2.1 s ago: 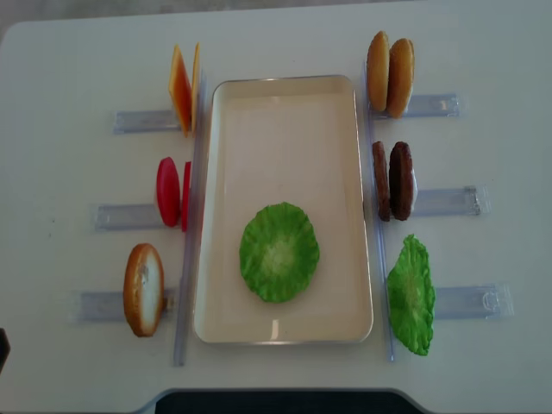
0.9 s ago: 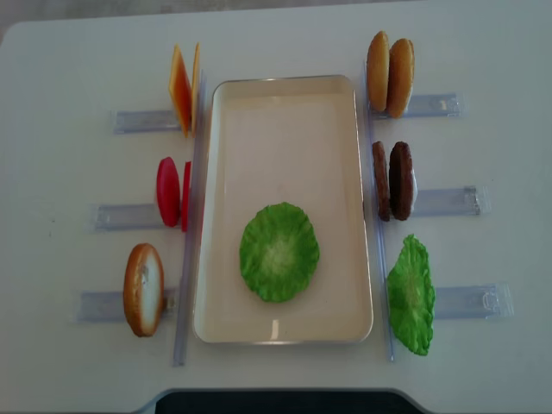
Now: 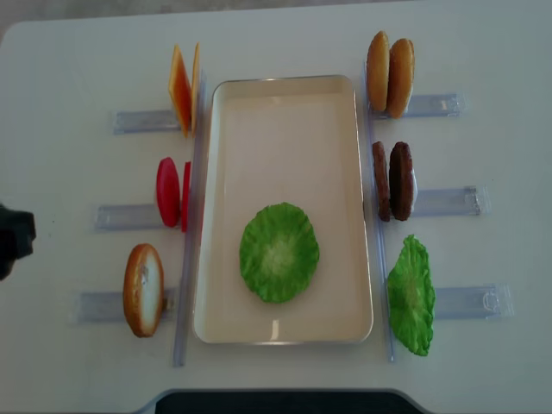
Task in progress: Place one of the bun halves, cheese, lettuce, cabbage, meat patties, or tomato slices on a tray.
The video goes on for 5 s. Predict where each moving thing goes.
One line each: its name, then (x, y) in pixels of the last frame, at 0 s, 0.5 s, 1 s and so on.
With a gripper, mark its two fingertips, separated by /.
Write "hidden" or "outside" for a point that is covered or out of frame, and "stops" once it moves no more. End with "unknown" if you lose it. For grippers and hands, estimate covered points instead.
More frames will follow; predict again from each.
red tomato slice: (186, 197) (186, 197) (186, 197) (186, 197) (186, 197) (186, 197) (186, 197) (185, 197) (185, 197) (176, 181) (167, 148)
black robot gripper: (31, 248)/(7, 273) (76, 162)/(53, 167) (105, 118)/(76, 125) (137, 121)/(109, 125) (201, 154)/(172, 151) (199, 172)/(170, 169) (197, 187)/(170, 184) (196, 196)/(172, 192) (194, 204)/(174, 199) (180, 187)/(175, 185) (170, 152)/(165, 149)

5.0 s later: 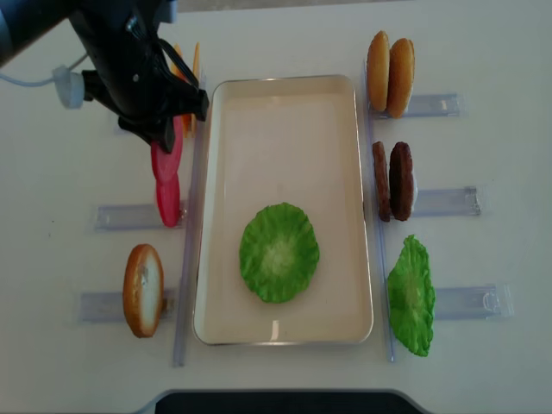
red tomato slice: (167, 148) (148, 162) (160, 191) (185, 206) (221, 212) (256, 218) (287, 225) (289, 234) (288, 235) (288, 241) (287, 248)
black robot gripper: (170, 152)/(165, 149) (151, 164)/(145, 162) (163, 194)/(157, 193) (187, 210)/(181, 211) (222, 215)/(217, 216) (258, 219)/(253, 222) (288, 224)/(283, 228) (290, 233)/(285, 237) (290, 234)/(285, 238) (291, 239)/(285, 244) (290, 242)/(285, 247)

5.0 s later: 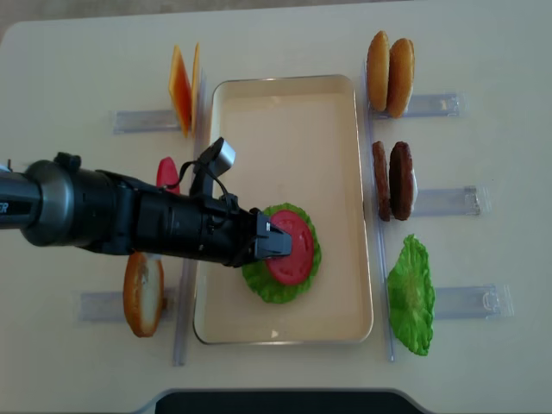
black robot gripper: (292, 245)/(286, 249) (278, 213)/(264, 225) (244, 204)/(231, 213) (136, 219)/(114, 224) (76, 232)/(47, 236) (61, 249)/(35, 268) (50, 271)/(33, 313) (39, 293)/(31, 358) (28, 302)/(22, 379) (17, 308)/(12, 394) (9, 313)/(3, 405)

